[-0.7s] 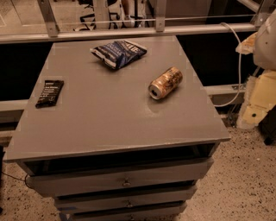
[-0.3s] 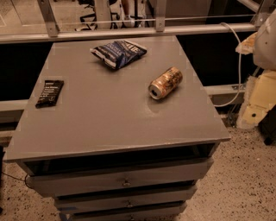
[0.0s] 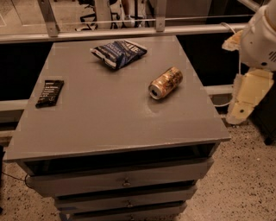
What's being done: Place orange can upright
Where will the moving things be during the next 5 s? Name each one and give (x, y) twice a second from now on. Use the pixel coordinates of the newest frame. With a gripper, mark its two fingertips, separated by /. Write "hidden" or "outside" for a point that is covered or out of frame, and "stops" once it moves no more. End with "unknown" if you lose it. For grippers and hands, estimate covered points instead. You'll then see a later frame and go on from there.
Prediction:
orange can: (166, 83) (166, 83) (166, 83) (166, 83) (166, 83) (166, 83) (165, 83) (161, 80) (158, 74) (161, 67) (159, 61)
robot gripper: (223, 47)/(232, 122) (185, 42)/(203, 109) (168, 42)/(191, 102) (161, 44)/(188, 98) (154, 46)/(185, 93) (150, 57)/(183, 100) (149, 68)/(173, 99) (146, 74)/(160, 92) (145, 68)/(157, 83) (147, 60)/(157, 75) (148, 51)/(155, 66)

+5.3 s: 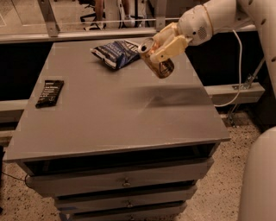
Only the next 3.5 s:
orange can: (156, 58) (156, 56) (157, 59) (158, 65) (159, 71) (160, 68) stops
robot gripper: (148, 46)/(152, 60) (153, 42)/(154, 55) (155, 45)/(155, 58) (157, 51)/(157, 64) (159, 57)/(158, 70) (161, 59)/(160, 69) (171, 57)/(169, 75) (180, 54)/(177, 81)

